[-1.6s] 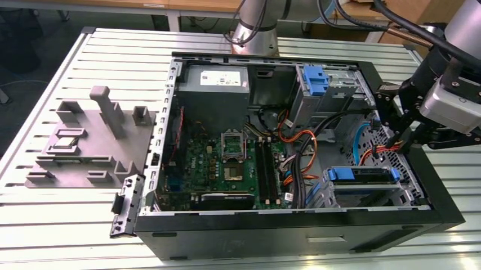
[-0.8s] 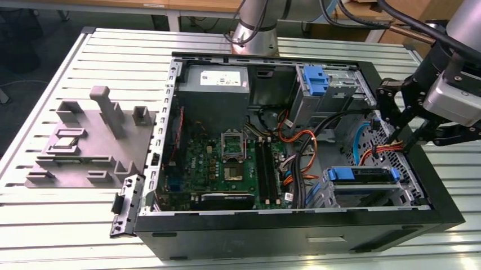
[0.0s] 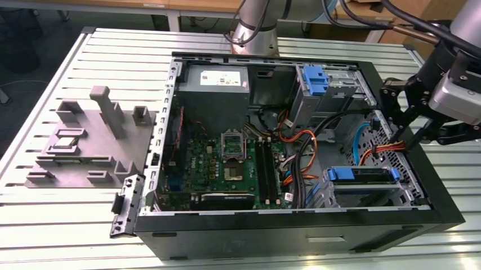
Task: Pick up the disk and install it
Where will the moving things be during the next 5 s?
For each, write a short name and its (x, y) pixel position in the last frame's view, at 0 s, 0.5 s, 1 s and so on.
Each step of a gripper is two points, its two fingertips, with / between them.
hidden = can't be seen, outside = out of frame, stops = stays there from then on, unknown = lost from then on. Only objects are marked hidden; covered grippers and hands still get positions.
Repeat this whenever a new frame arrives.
gripper: (396, 139)/(410, 146) (398, 139)/(412, 146) (399, 140)/(414, 146) (399, 140)/(415, 146) (399, 141)/(414, 145) (399, 141)/(414, 145) (399, 142)/(414, 146) (403, 142)/(412, 145) (409, 139)/(414, 140) (409, 139)/(414, 140) (400, 140)/(405, 141)

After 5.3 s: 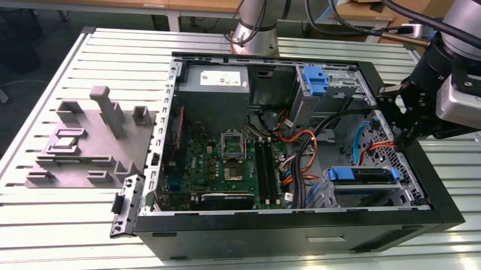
red and orange power cable with black connector: (381, 146) (381, 146) (381, 147) (380, 148) (377, 149) (376, 149) (375, 150) stops
gripper: (400, 141)/(405, 142) (401, 143)/(406, 145) (402, 145)/(406, 147) (400, 146)/(405, 149) (395, 147)/(400, 149) (394, 148)/(399, 151) (394, 150)/(399, 152) (394, 151)/(398, 154) (394, 153)/(398, 156) stops

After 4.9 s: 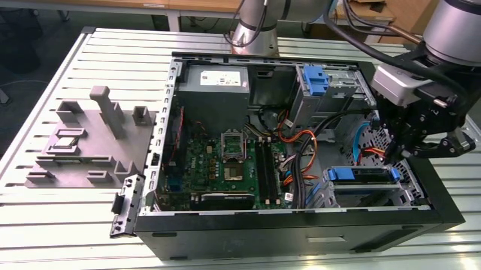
gripper: (393, 155)/(397, 159) (392, 157)/(396, 160) (392, 159)/(394, 162) (390, 161)/(392, 164) (388, 162)/(391, 165) (386, 160)/(388, 163) (385, 161)/(387, 165) (384, 163)/(386, 166) stops

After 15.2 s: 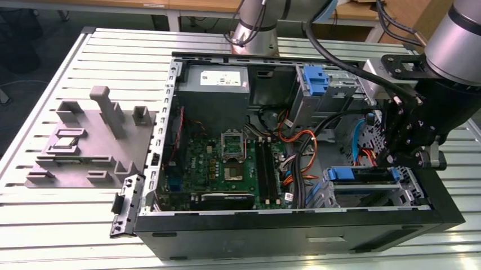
gripper: (385, 163)/(385, 164) (385, 163)/(385, 164) (384, 163)/(384, 164) (375, 164)/(375, 164) (374, 163)/(374, 164) (377, 160)/(377, 160) (383, 152)/(383, 152) (384, 146)/(384, 146) (380, 139)/(380, 139) (377, 133)/(378, 133) (375, 128)/(375, 128)

